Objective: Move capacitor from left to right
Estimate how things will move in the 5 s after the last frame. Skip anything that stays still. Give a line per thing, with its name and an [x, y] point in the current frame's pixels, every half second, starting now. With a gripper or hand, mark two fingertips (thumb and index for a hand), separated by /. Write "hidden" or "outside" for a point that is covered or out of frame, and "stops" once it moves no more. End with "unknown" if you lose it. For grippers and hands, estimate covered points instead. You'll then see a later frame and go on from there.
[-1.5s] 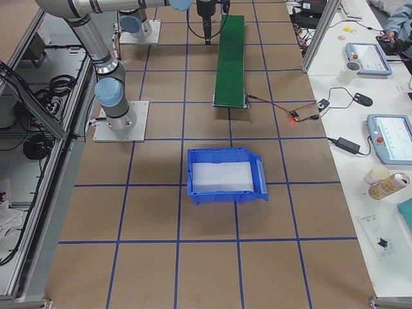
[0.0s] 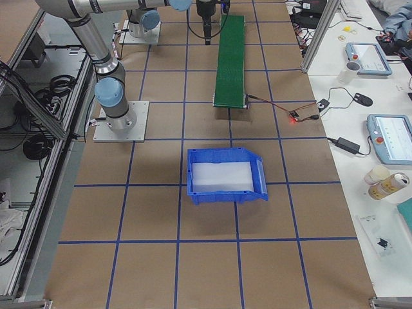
robot's left gripper: outside outside outside outside/[211, 1] outside/[209, 1] outside/[209, 3] outside/[210, 3] outside/[210, 2] outside outside [234, 5]/[233, 8]

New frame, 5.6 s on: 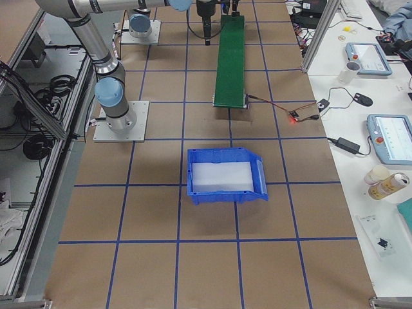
human hand: outside outside outside outside outside outside outside outside outside [384, 12]/[386, 16] [372, 18]/[372, 22]
robot's left gripper: [235, 17]/[235, 19] [235, 17]/[234, 21] [235, 3]/[234, 11] outside/[227, 2] outside/[221, 4] outside/[220, 5] stops
robot's right gripper: [207, 34]/[208, 45] [208, 34]/[208, 45] [220, 39]/[221, 51] [228, 50]/[229, 61] [232, 65]/[234, 78] [232, 68]/[233, 81] [232, 70]/[233, 84] stops

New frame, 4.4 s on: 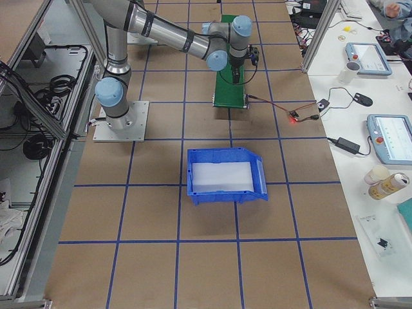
small dark capacitor: hidden hidden hidden hidden hidden [232, 80] [233, 85] [236, 92] [239, 98] [237, 127] [233, 166]
human hand: [386, 11]/[388, 15] [374, 17]/[374, 21] [362, 23]/[360, 27] [359, 23]/[357, 27] [365, 17]/[363, 21] [370, 14]/[368, 18] [373, 15]/[372, 18] [373, 15]/[372, 19] [373, 15]/[372, 19] outside outside
robot's right gripper: [233, 70]/[234, 84] [234, 70]/[235, 84] [235, 71]/[235, 84] [236, 72]/[235, 86] [238, 73]/[236, 87] [238, 71]/[236, 85] [236, 76]/[234, 88] [233, 88]/[233, 93] [239, 96]/[239, 100] [238, 132]/[240, 138] [230, 164]/[233, 170]

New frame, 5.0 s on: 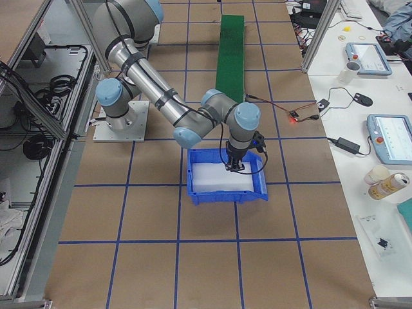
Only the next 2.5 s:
small dark capacitor: [233, 167] [230, 171] [228, 174] stops
robot's right gripper: [230, 165]/[233, 171] [226, 158]/[231, 173] [225, 109]/[228, 127] [220, 64]/[223, 78] [219, 46]/[221, 58] [218, 44]/[221, 56]

